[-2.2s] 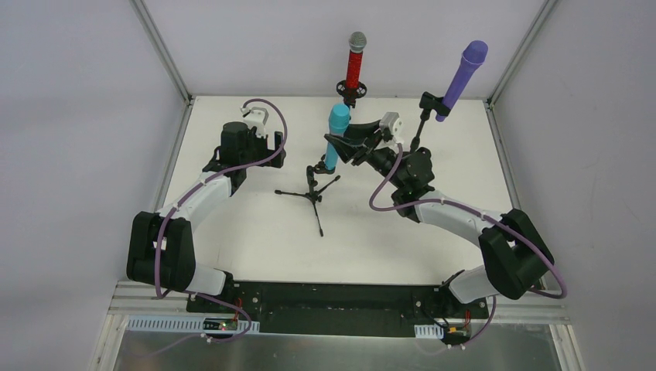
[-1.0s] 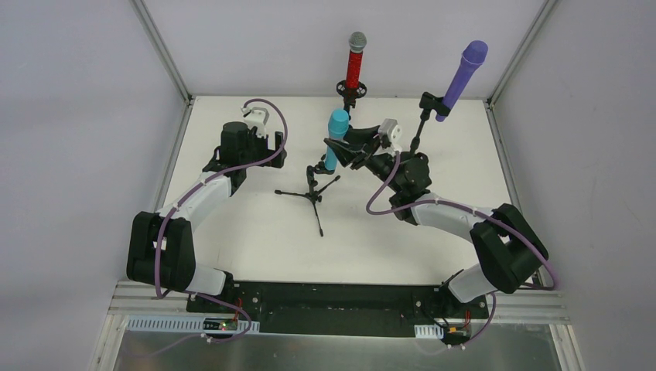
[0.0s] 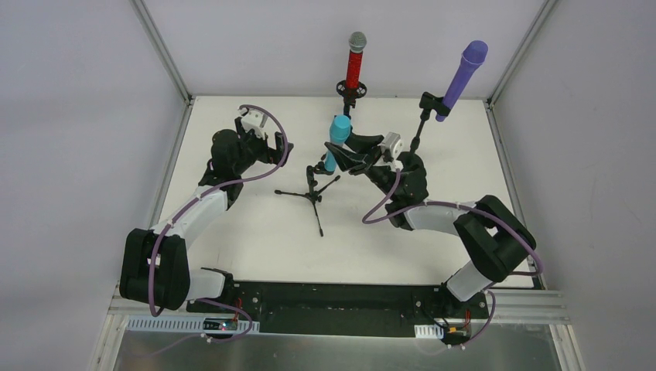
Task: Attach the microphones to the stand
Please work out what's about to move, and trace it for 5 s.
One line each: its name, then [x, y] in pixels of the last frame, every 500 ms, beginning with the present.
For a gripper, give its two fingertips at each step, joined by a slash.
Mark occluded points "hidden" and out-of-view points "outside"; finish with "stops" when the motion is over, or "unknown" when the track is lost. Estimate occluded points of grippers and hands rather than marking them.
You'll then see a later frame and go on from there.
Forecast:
robot's left gripper: [267, 132]/[293, 143] [266, 130]/[292, 141] [268, 131]/[294, 143] [269, 130]/[294, 142] [269, 129]/[294, 143] [285, 130]/[303, 155] [309, 151]/[316, 183] [311, 154]/[318, 183] [318, 158]/[320, 179] [318, 163]/[320, 180] [320, 167]/[321, 176]
robot's right gripper: [327, 141]/[334, 132] [327, 141]/[335, 133] [328, 140]/[335, 132] [322, 164]/[342, 144] [343, 182]/[364, 160] [349, 200]/[368, 180] [348, 206]/[367, 186] [346, 210]/[364, 191] [346, 212]/[363, 193] [343, 211]/[361, 192] [340, 212]/[357, 193]

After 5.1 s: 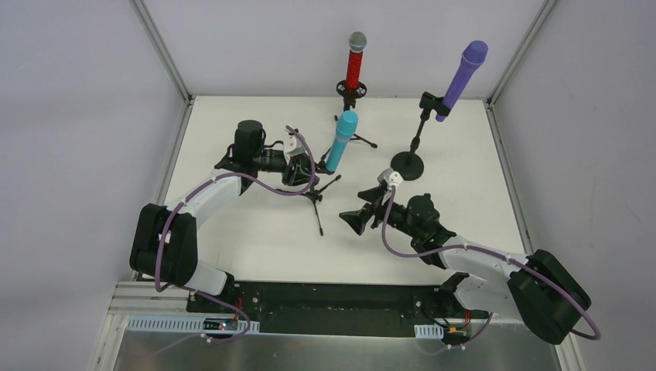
light blue microphone: [342, 139] [348, 143] [353, 147] [354, 148] [354, 148] [353, 147] [353, 145] [354, 143] [352, 141] [350, 139] [347, 137]
robot's right gripper: [339, 213]/[356, 194] [329, 216]/[346, 196] [321, 213]/[341, 194] [321, 199]/[343, 182] [319, 192]/[340, 178] [314, 191]/[328, 182] [316, 185]/[319, 183] [315, 185]/[318, 183] [310, 185]/[313, 182] [310, 194]/[313, 191] [313, 197]/[316, 195]

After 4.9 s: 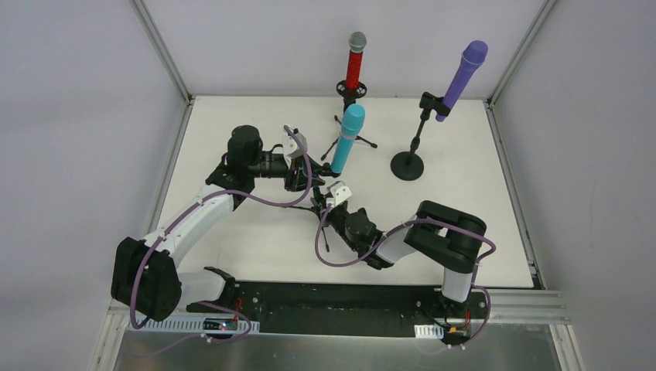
light blue microphone: [347, 137] [345, 135] [347, 128] [350, 116] [348, 114] [345, 116] [334, 112] [286, 83] [252, 65] [233, 61] [226, 59]
black tripod stand with clip: [316, 203] [317, 205] [314, 203] [313, 199] [313, 193] [313, 186] [307, 178] [277, 167] [257, 160] [249, 158] [246, 158]
robot's left gripper: [324, 168]/[325, 178] [322, 170]/[324, 180] [322, 165]/[324, 174] [324, 150]/[326, 160] [323, 147]/[326, 157] [321, 146]/[324, 158] [311, 144]/[315, 155] [279, 122]/[286, 131] [236, 112]/[246, 115] [227, 109]/[237, 112] [215, 107]/[245, 114]
robot's right gripper: [313, 197]/[316, 195] [312, 200]/[315, 198] [309, 199]/[313, 197] [310, 200]/[313, 198] [312, 208]/[325, 200] [318, 215]/[343, 200] [331, 220]/[357, 206] [337, 214]/[363, 202] [342, 212]/[368, 202] stops

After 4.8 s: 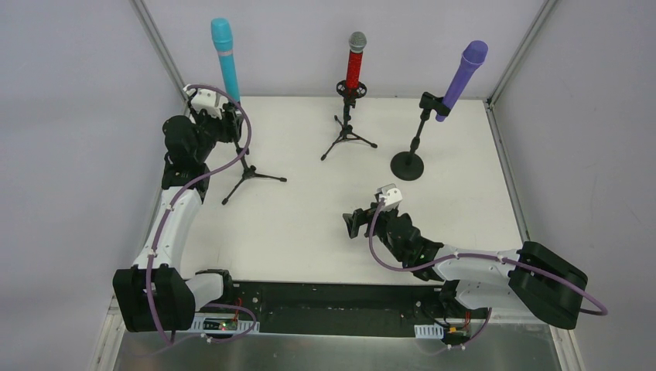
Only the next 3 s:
robot's left gripper: [222, 108]/[241, 113] [210, 105]/[243, 112] [209, 101]/[246, 114] [227, 147]/[259, 158] [220, 199]/[249, 196] [223, 198]/[252, 199] [221, 184]/[250, 183]
robot's right gripper: [344, 214]/[370, 204] [344, 214]/[370, 204] [346, 212]/[372, 202] [375, 196]/[402, 193] [410, 195]/[439, 201] [414, 199]/[443, 204] [426, 186]/[453, 194]

